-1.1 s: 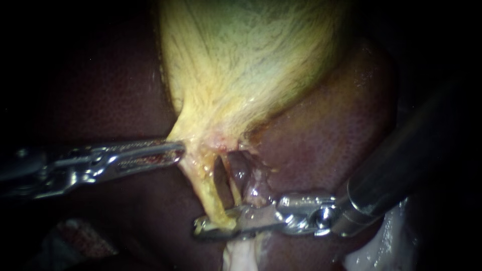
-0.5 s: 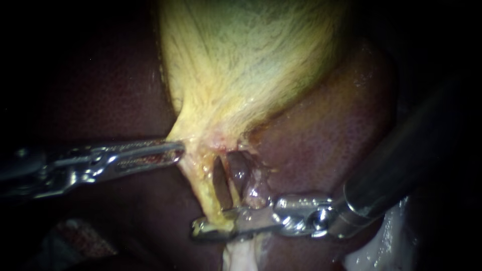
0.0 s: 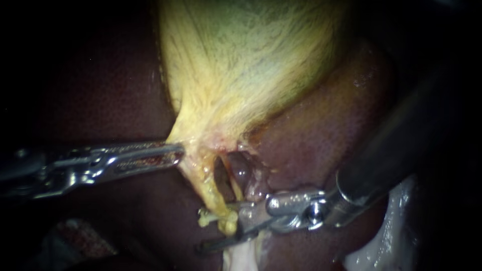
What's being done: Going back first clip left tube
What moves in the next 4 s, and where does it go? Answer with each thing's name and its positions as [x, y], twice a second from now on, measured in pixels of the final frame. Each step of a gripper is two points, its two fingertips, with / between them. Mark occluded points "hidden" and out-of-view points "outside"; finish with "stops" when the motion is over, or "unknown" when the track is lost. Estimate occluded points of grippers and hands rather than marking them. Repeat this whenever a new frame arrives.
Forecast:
pale surgical clip: [215, 218] [215, 215] [217, 217] [215, 215] [216, 214] [218, 213] [224, 212] stops
thick yellowish tube (cystic duct): [209, 190] [209, 189] [209, 189] [208, 188] [209, 188] [212, 187] [224, 186] [229, 187] [231, 187]
left gripper: [184, 148]/[182, 159] [183, 148]/[181, 159] [182, 148]/[180, 159] [181, 148]/[178, 159] [182, 147]/[179, 158] [186, 145]/[184, 157] [206, 143]/[203, 154] [216, 143]/[213, 154] [218, 144]/[215, 155]
right gripper: [200, 212]/[198, 249] [197, 198]/[194, 240] [200, 197]/[200, 239] [243, 171]/[243, 217] [268, 161]/[270, 211] [288, 154]/[292, 206] stops

